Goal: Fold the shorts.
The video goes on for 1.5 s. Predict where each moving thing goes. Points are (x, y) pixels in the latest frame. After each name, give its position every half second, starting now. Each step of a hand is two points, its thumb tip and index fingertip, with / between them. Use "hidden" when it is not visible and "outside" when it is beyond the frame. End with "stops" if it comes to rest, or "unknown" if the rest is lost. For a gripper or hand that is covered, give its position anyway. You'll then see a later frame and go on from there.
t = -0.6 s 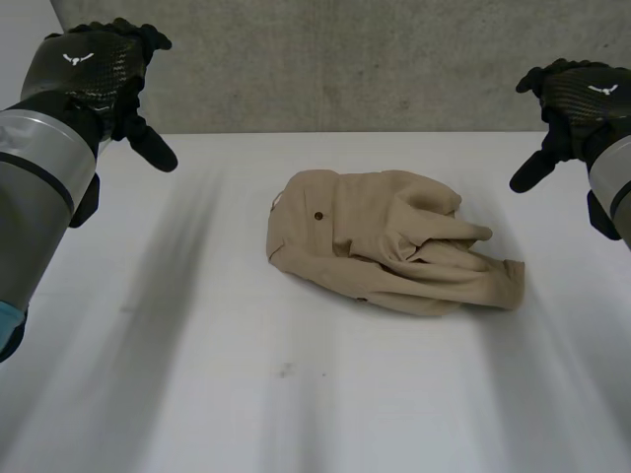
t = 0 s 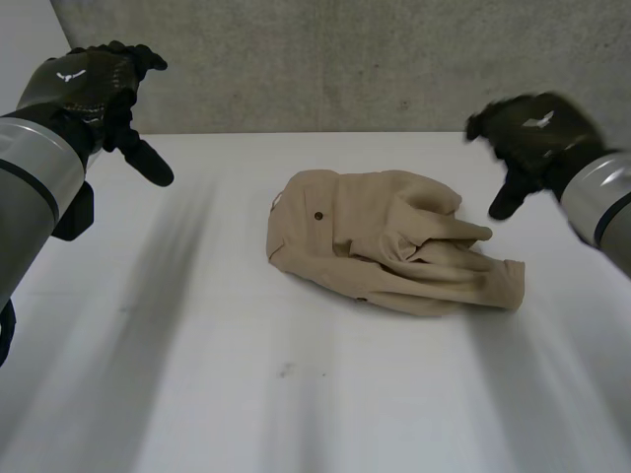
left robot hand: (168, 180)/(165, 67) (174, 189)/(171, 82) (173, 197)/(169, 99) (191, 241)/(196, 158)
right robot hand: (494, 215)/(469, 137) (389, 273)/(375, 237) (315, 360)/(281, 314) (395, 259)/(363, 173)

